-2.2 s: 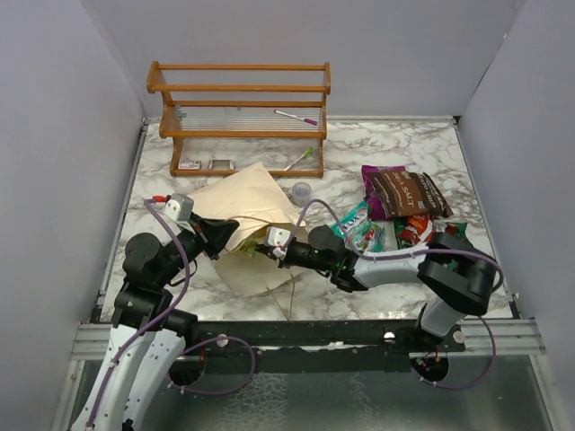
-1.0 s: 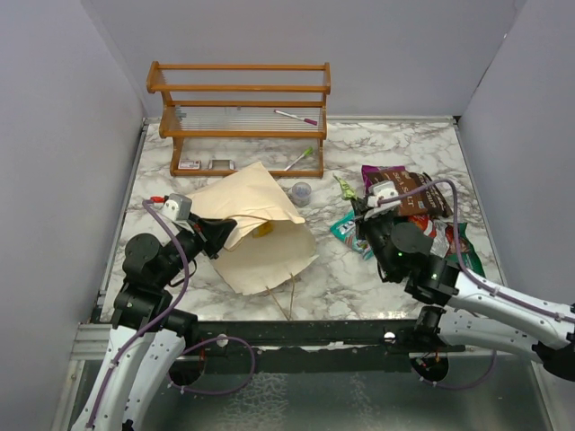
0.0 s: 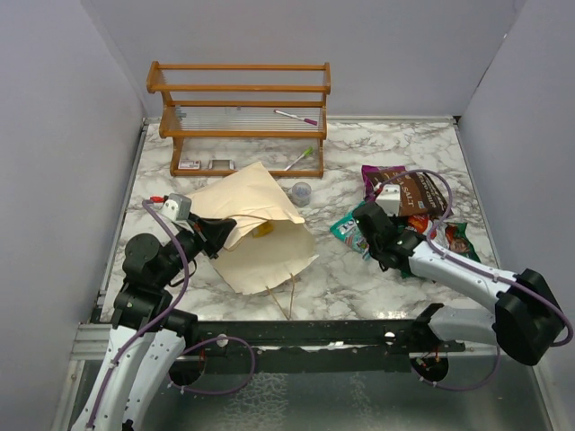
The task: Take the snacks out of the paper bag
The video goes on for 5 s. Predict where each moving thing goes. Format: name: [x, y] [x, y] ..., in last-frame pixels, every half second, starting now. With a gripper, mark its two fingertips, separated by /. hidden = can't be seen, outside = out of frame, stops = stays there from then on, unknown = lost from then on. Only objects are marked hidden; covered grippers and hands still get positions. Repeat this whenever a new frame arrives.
paper bag: [252, 229] [252, 229] [252, 229] [250, 225] [245, 221] [236, 218] [236, 219] [236, 219] [235, 218] stops
robot's right gripper: [380, 225]/[383, 226] [353, 221]/[374, 219] [325, 226]/[345, 216] [270, 282]/[278, 253] [247, 244]/[270, 221] [250, 246]/[272, 222] [260, 255]/[263, 230] [242, 241]/[235, 221] [246, 233]/[236, 211] [234, 216]/[228, 202] [239, 216]/[239, 215]

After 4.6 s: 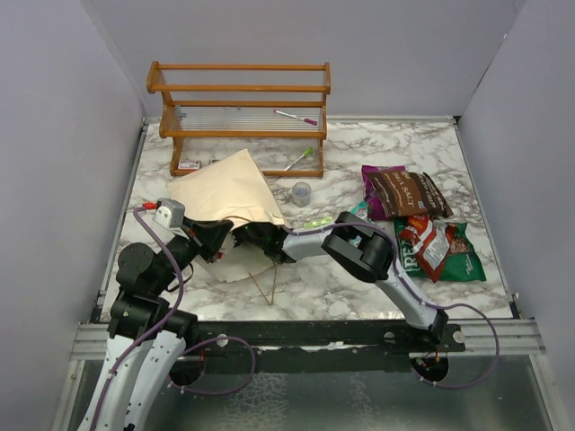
small yellow snack packet: hidden hidden [255, 246] [288, 229] [328, 217] [364, 217] hidden hidden [383, 237] stops
robot's right gripper: [233, 213]/[229, 204] [243, 220]/[242, 219] [254, 252]/[254, 250] [295, 261]/[295, 258] [324, 208]/[326, 207] [359, 212]/[360, 211] [370, 219]/[375, 215] [318, 228]/[339, 212] [286, 301]/[289, 263] [247, 294]/[246, 261] [227, 256]/[226, 239]

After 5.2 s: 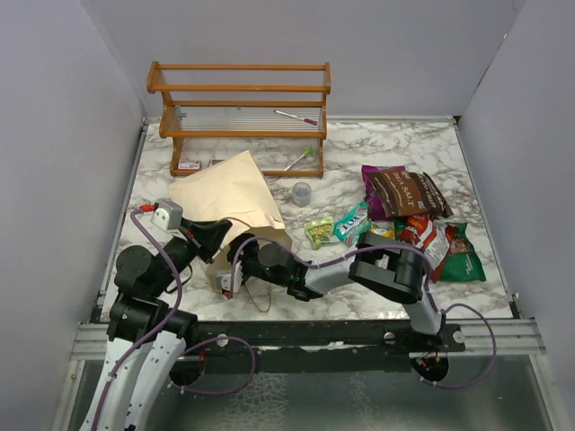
paper bag: [232, 220] [232, 220] [231, 220] [230, 217] [232, 220] [231, 218] [221, 232] [219, 213] [212, 195] [225, 190] [238, 197]
orange snack packet: hidden hidden hidden hidden [244, 260] [284, 259] [347, 205] [345, 204] [338, 201] stops
robot's left gripper: [231, 221]/[231, 221] [232, 222]/[232, 222] [234, 223]/[234, 223] [234, 223]/[234, 223] [236, 221]/[236, 221] [233, 219]/[233, 219] [208, 179]/[208, 179] [206, 149]/[206, 149] [176, 130]/[176, 130] [191, 114]/[191, 114] [198, 159]/[198, 159]
robot's right gripper: [227, 254]/[225, 238] [227, 247]/[224, 230] [222, 238]/[219, 222] [229, 235]/[228, 234] [255, 267]/[255, 266] [301, 247]/[301, 245] [364, 193]/[365, 193] [360, 194]/[362, 194] [353, 192]/[354, 191] [348, 193]/[349, 192] [351, 190]/[353, 189]

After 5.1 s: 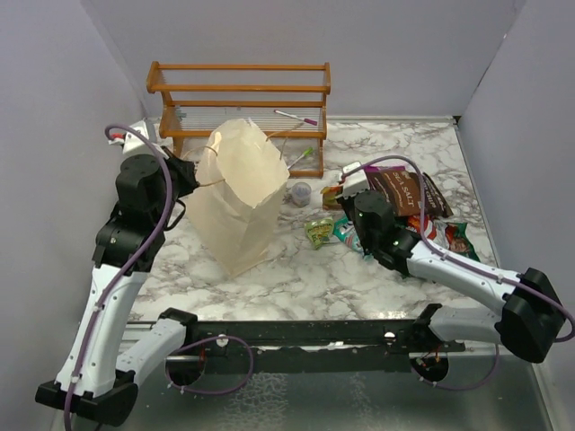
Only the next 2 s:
paper bag: [237, 197] [224, 202] [218, 204] stops
orange snack packet: [336, 197] hidden hidden [329, 212] [329, 212]
robot's left gripper: [191, 162]/[191, 162] [165, 184]/[170, 182] [138, 190]/[169, 177] [105, 171]/[146, 158] [82, 163]/[128, 152]
robot's right gripper: [351, 189]/[352, 188] [342, 183]/[343, 182] [328, 221]/[346, 210] [390, 167]/[424, 150] [476, 166]/[510, 147]

